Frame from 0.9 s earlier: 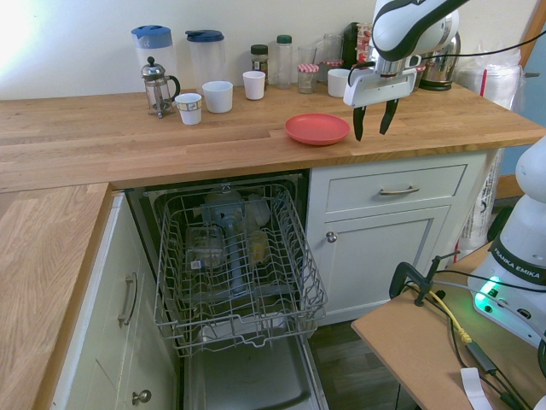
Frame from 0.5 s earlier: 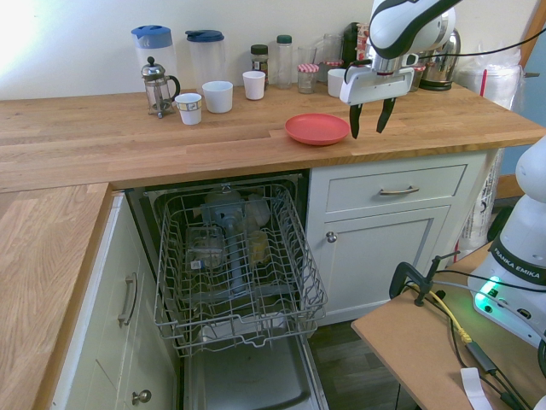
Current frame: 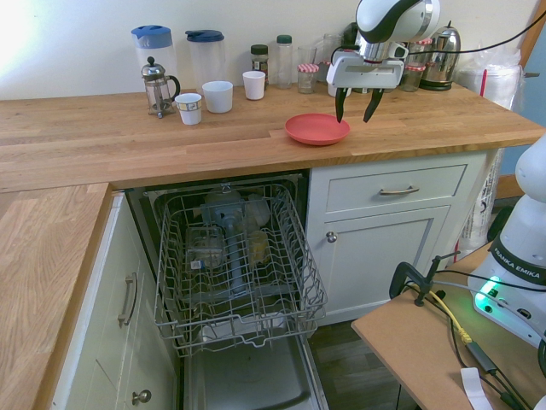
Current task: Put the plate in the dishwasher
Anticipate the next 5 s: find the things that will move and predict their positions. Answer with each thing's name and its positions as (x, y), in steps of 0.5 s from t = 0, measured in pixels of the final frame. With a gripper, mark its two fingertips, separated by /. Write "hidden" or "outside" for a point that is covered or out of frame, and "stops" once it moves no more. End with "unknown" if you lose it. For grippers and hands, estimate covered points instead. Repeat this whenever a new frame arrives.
red plate: (317, 129) (317, 129) (317, 129) (317, 129) (317, 129) (313, 130) (308, 128) (314, 108) (304, 83) (265, 109) (244, 112)
robot gripper: (339, 122)/(365, 121) (330, 123)/(356, 126) (329, 122)/(354, 127) (328, 121)/(353, 128) (328, 123)/(350, 127) (330, 123)/(342, 126) (333, 126)/(337, 127) (342, 101)/(345, 101) (331, 63)/(334, 62) (280, 75)/(283, 74) (251, 74)/(253, 72)

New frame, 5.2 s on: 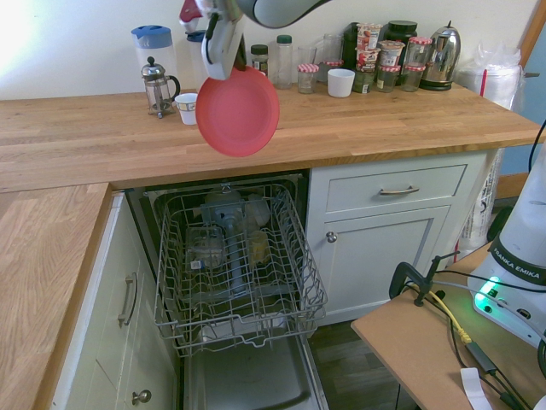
red plate: (237, 111) (197, 170) (203, 197) (207, 205) (210, 230) (213, 250) (212, 259) (213, 270) (213, 273) (212, 276) (211, 278)
robot gripper: (241, 71)/(243, 69) (185, 140)/(186, 137) (183, 174)/(184, 171) (183, 190)/(185, 187) (186, 221)/(188, 218) (189, 242)/(191, 239) (188, 251)/(190, 249) (190, 263)/(192, 260) (191, 266)/(192, 262) (190, 272)/(190, 258) (189, 277)/(188, 255)

